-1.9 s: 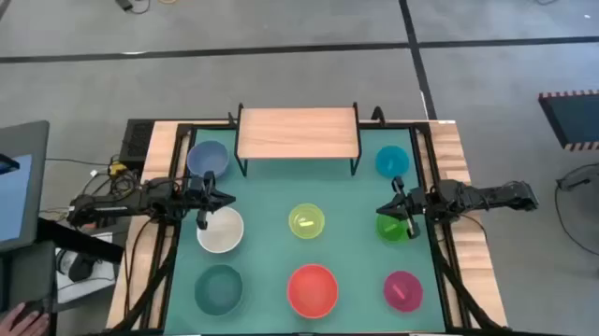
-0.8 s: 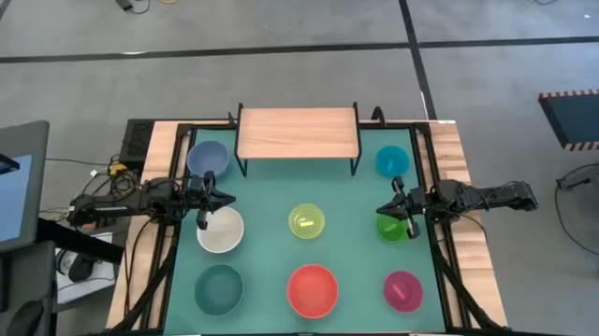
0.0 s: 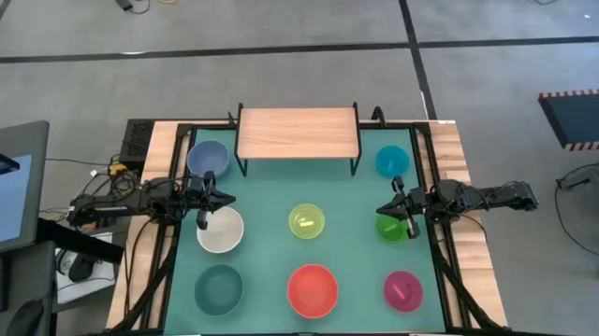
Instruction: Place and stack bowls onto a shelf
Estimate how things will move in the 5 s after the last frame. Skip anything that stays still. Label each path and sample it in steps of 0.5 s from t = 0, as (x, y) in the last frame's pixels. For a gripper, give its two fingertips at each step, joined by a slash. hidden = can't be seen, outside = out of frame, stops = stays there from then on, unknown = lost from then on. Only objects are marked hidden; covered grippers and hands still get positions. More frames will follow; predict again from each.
light blue bowl: (208, 161) (208, 161) (208, 161) (208, 161) (208, 161) (208, 161) (208, 161) (208, 161) (207, 161) (197, 166) (209, 122)
robot's left gripper: (236, 200)/(236, 200) (235, 189)/(235, 189) (236, 183)/(236, 183) (235, 167)/(236, 167) (211, 144)/(217, 145) (202, 138)/(213, 138) (187, 139)/(200, 140) (182, 159)/(191, 162) (185, 167)/(191, 169) (177, 160)/(178, 160) (190, 119)/(190, 119)
robot's right gripper: (377, 212)/(377, 211) (377, 212)/(377, 211) (378, 211)/(378, 210) (377, 179)/(377, 179) (380, 163)/(380, 162) (372, 155)/(373, 154) (356, 155)/(359, 152) (346, 162)/(349, 159) (346, 164)/(349, 161) (345, 165)/(349, 162) (346, 160)/(349, 157)

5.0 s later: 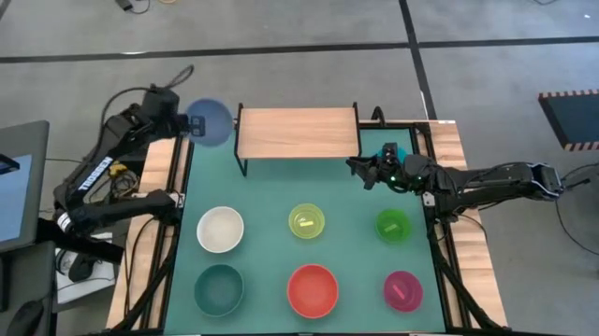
light blue bowl: (209, 122) (232, 122) (256, 121) (265, 120) stops
robot's left gripper: (190, 119)/(190, 119) (234, 113)/(234, 113) (246, 114)/(246, 114) (247, 112)/(247, 113) (241, 105)/(249, 109) (224, 113)/(233, 117) (220, 160)/(226, 167) (207, 164)/(212, 172) (196, 173)/(201, 181) stops
robot's right gripper: (346, 160)/(349, 157) (345, 162)/(348, 160) (344, 170)/(346, 167) (345, 174)/(347, 171) (346, 172)/(348, 170) (342, 182)/(345, 179) (314, 193)/(317, 188) (269, 206)/(275, 202) (243, 216)/(253, 210) (239, 227)/(249, 221) (248, 225)/(248, 225)

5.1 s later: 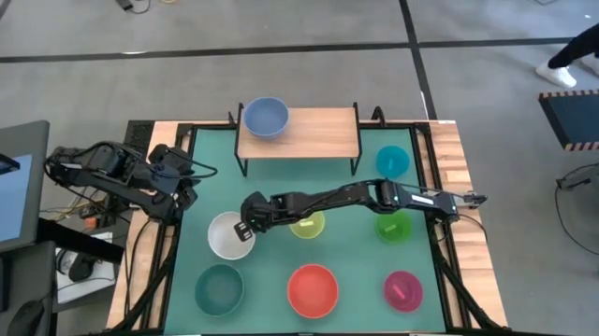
white bowl: (231, 235) (246, 219) (259, 177) (263, 126) (268, 100) (267, 110) (266, 113) stops
robot's left gripper: (196, 173)/(201, 180) (196, 171)/(201, 179) (202, 173)/(207, 181) (203, 174)/(208, 181) (206, 173)/(213, 178) (213, 179)/(220, 184) (214, 179)/(222, 184) (214, 180)/(221, 185) (214, 182)/(221, 187) (215, 184)/(222, 189) (220, 185)/(227, 190)
robot's right gripper: (248, 225)/(249, 225) (265, 205)/(266, 204) (282, 163)/(283, 163) (281, 108)/(282, 108) (290, 87)/(291, 87) (286, 99)/(287, 99) (281, 101)/(287, 99) (284, 111)/(288, 108) (284, 114)/(289, 112) (291, 133)/(296, 129) (298, 164)/(301, 159)

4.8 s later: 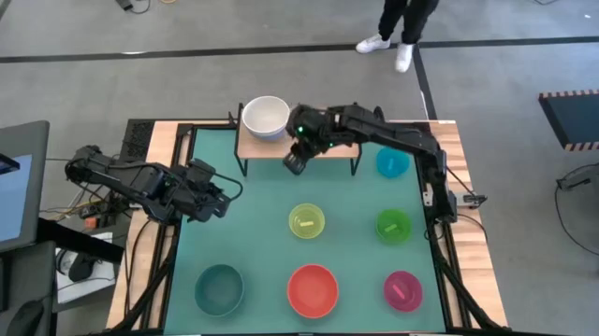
dark teal bowl: (219, 290) (219, 290) (219, 290) (219, 290) (219, 290) (218, 287) (217, 280) (226, 272) (244, 233) (270, 159) (276, 110)
robot's left gripper: (217, 185)/(224, 190) (225, 185)/(232, 191) (233, 192)/(239, 199) (244, 210)/(247, 218) (228, 258)/(227, 267) (220, 257)/(218, 266) (225, 257)/(225, 258) (232, 253)/(232, 253) (245, 208)/(245, 208) (262, 137)/(262, 137) (268, 78)/(268, 78)
robot's right gripper: (294, 153)/(298, 149) (303, 169)/(307, 164) (304, 183)/(308, 178) (340, 187)/(344, 184) (341, 212)/(346, 208) (332, 228)/(341, 222) (334, 216)/(342, 211) (348, 206)/(356, 200) (338, 221)/(346, 215) (349, 207)/(356, 201) (358, 197)/(365, 190)

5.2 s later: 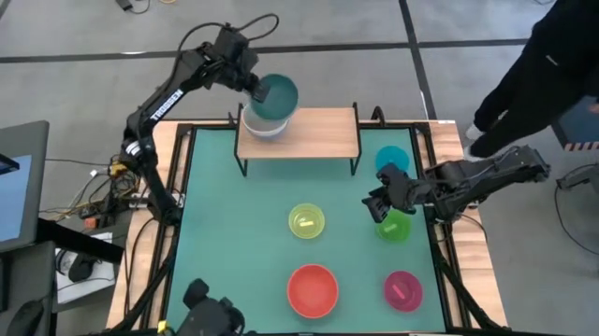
dark teal bowl: (273, 97) (264, 110) stops
robot's left gripper: (259, 85)/(259, 85) (247, 97)/(249, 98) (236, 90)/(243, 94) (240, 102)/(247, 106) (239, 78)/(247, 82) (242, 89)/(249, 94) (246, 65)/(253, 71) (275, 111)/(276, 122) (272, 169)/(271, 179) (239, 198)/(238, 207) (230, 221)/(228, 229)
robot's right gripper: (361, 201)/(368, 194) (360, 194)/(368, 188) (355, 194)/(362, 189) (351, 199)/(359, 194) (350, 198)/(358, 193) (350, 198)/(358, 193) (336, 204)/(344, 201) (300, 235)/(308, 231) (287, 258)/(296, 252) (282, 242)/(291, 239) (288, 269)/(296, 260)

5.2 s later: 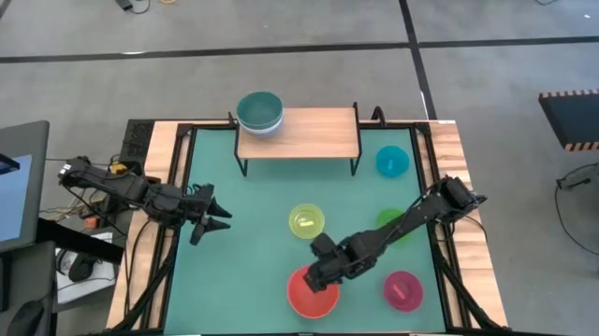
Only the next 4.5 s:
red bowl: (313, 290) (313, 291) (306, 285) (295, 268) (285, 251) (287, 245) (287, 244) (283, 232) (278, 210) (267, 148)
robot's left gripper: (232, 218)/(231, 227) (239, 215)/(238, 224) (242, 215)/(241, 224) (242, 208)/(243, 216) (255, 219)/(255, 227) (265, 226)/(265, 234) (273, 223)/(275, 231) (278, 221)/(278, 221) (276, 205)/(276, 205) (257, 120)/(257, 120)
robot's right gripper: (313, 270)/(323, 262) (319, 272)/(328, 265) (321, 273)/(323, 272) (316, 260)/(316, 260) (301, 236)/(301, 236) (304, 231)/(304, 231) (304, 231)/(305, 231) (301, 233)/(305, 230) (293, 216)/(303, 209) (319, 199)/(329, 191)

